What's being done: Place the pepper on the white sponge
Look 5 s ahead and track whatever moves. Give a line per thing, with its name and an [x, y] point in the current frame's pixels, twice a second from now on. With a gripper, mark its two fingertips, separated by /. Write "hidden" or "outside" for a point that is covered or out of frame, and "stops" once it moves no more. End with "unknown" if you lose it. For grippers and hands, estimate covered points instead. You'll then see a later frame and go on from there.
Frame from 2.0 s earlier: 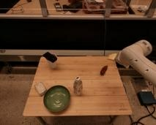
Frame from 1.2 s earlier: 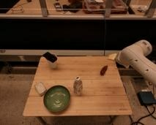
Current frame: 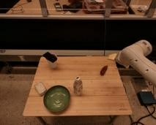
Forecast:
dark red pepper: [104, 70] [104, 70] [104, 70] [104, 70] [104, 70] [104, 70] [103, 70] [100, 66] [96, 59] [77, 54] [54, 50]
robot's right gripper: [125, 65]/[108, 58] [118, 67]/[102, 61] [114, 64]/[99, 60] [111, 64]/[97, 59] [111, 68]/[98, 63] [111, 71]/[98, 66] [106, 71]/[99, 69] [104, 70]/[99, 68] [100, 61]/[95, 59] [78, 47]/[71, 45] [56, 50]/[48, 49]

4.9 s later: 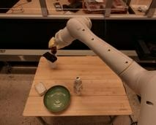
dark red pepper: [54, 50] [53, 52] [48, 54] [43, 63] [39, 71] [36, 79] [37, 83] [36, 83] [36, 83] [38, 84] [39, 86]
robot's right gripper: [56, 47]/[49, 46] [53, 50]/[50, 49] [47, 51]/[44, 51] [36, 58]/[33, 59] [33, 70]/[30, 71] [33, 77]/[30, 79] [34, 81]/[31, 83] [33, 80]/[30, 81] [33, 80]/[30, 82] [36, 81]/[33, 82] [35, 84]/[32, 86]

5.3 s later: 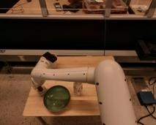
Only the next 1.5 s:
robot's right gripper: [37, 86]/[34, 87] [41, 85]/[33, 90] [45, 82]/[31, 91] [44, 82]/[30, 91]

